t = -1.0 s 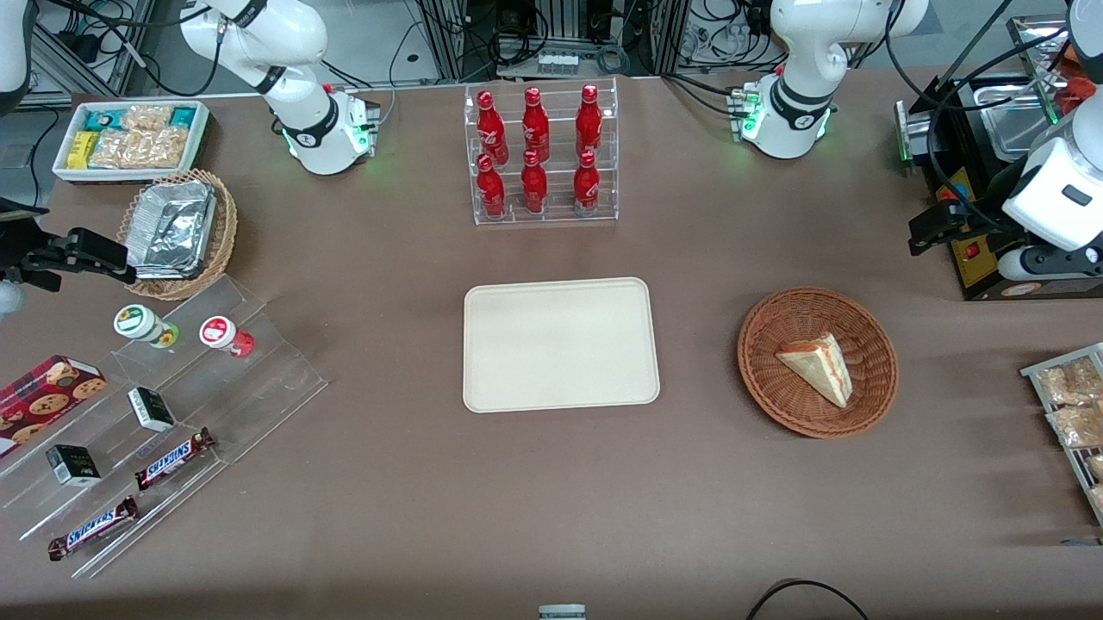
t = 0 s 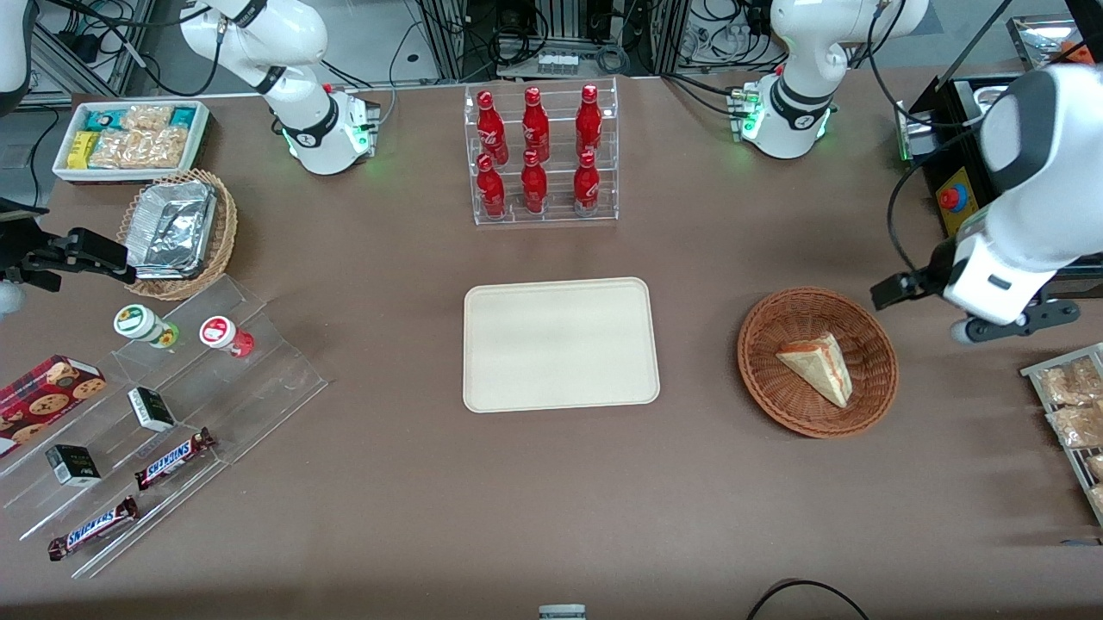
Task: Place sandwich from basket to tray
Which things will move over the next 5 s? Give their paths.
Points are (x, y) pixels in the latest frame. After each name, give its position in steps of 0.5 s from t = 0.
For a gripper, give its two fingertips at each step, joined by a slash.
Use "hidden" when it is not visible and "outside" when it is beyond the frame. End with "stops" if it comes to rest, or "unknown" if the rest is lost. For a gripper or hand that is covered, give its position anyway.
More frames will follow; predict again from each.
triangular sandwich: (820, 367) (820, 367) (820, 367) (823, 366) (828, 363) (833, 361) (768, 354) (673, 345) (577, 336) (562, 337) (557, 338)
gripper: (879, 303)/(937, 289) (847, 343)/(886, 313) (825, 349)/(856, 317) (812, 364)/(842, 332) (811, 363)/(831, 343) (828, 352)/(837, 344) (778, 337)/(785, 333) (650, 331)/(658, 329) (572, 310)/(579, 310) (556, 313)/(564, 312) (553, 316)/(560, 315)

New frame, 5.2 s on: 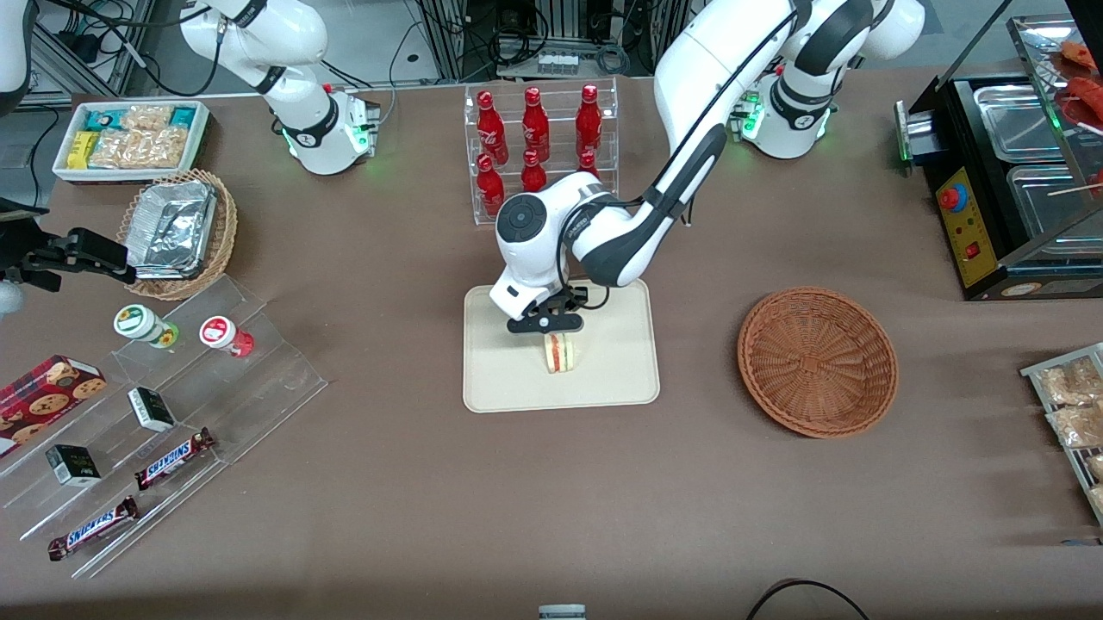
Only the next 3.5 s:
gripper: (552, 316)/(562, 315) (553, 316)/(596, 309) (644, 318)/(699, 296) (766, 304)/(827, 282) (860, 281)/(926, 265) (879, 249)/(949, 238) (902, 239)/(973, 231) (907, 239)/(978, 231)

